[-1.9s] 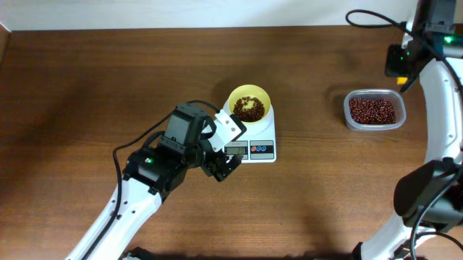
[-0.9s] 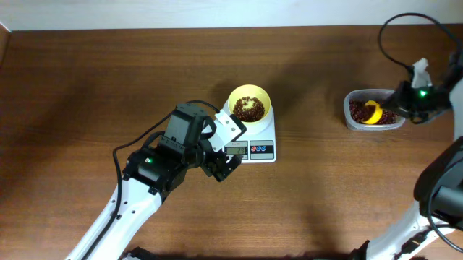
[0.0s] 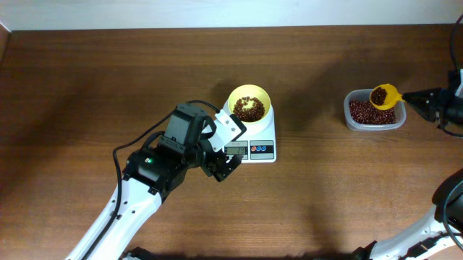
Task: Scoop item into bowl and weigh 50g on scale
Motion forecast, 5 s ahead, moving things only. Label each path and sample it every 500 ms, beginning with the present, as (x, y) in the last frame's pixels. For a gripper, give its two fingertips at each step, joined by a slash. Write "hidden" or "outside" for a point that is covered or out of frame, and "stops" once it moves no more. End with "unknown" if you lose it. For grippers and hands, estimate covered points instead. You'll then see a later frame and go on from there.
yellow measuring scoop: (388, 96) (330, 91) (289, 99) (273, 102) (262, 92) (263, 88) (256, 91) stops
robot's right gripper: (404, 97)/(404, 97) (342, 88)/(342, 88) (287, 95)/(287, 95) (286, 96)/(286, 96) (272, 85)/(272, 85) (274, 83)/(274, 83) (267, 88)/(267, 88) (267, 89)/(267, 89) (267, 91)/(267, 91) stops

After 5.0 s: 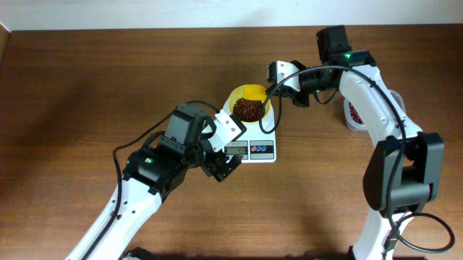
yellow measuring scoop: (257, 92) (254, 91) (297, 67) (341, 42) (348, 47) (349, 54) (403, 70) (391, 104) (378, 112) (376, 114) (376, 116)
robot's right gripper: (268, 93)/(268, 93) (265, 93)/(265, 93) (268, 40)/(268, 40) (350, 31)/(350, 31) (357, 49)/(357, 49) (358, 53)/(358, 53) (423, 72)/(423, 72) (404, 98)/(404, 98) (386, 114)/(386, 114) (387, 111)/(387, 111) (385, 119)/(385, 119)

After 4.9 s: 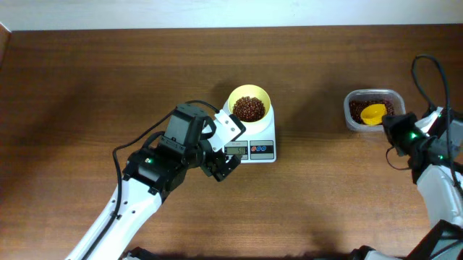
robot's left gripper: (216, 127)/(240, 157) (216, 127)/(240, 157) (216, 127)/(240, 157) (216, 127)/(240, 157) (216, 127)/(240, 157) (216, 127)/(240, 157) (216, 127)/(240, 157) (219, 145)/(241, 173) (215, 161)/(246, 171) (215, 148)/(246, 162) (150, 137)/(189, 146)
robot's right gripper: (387, 117)/(387, 117) (379, 118)/(385, 133) (371, 120)/(383, 147) (370, 121)/(397, 137) (354, 124)/(388, 117) (349, 124)/(383, 115) stops

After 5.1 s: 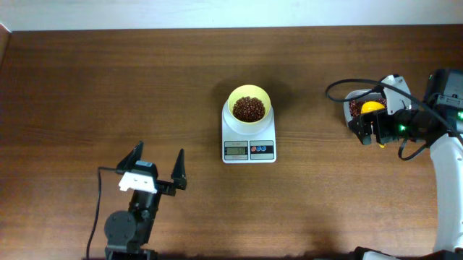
robot's left gripper: (143, 142)/(182, 149) (132, 157)/(170, 159) stops
robot's right gripper: (350, 124)/(383, 115) (350, 124)/(383, 115) (350, 124)/(383, 115) (316, 109)/(351, 87) (315, 165)/(351, 149) (319, 165)/(356, 150) (319, 165)/(356, 150) (337, 157)/(377, 155) stops

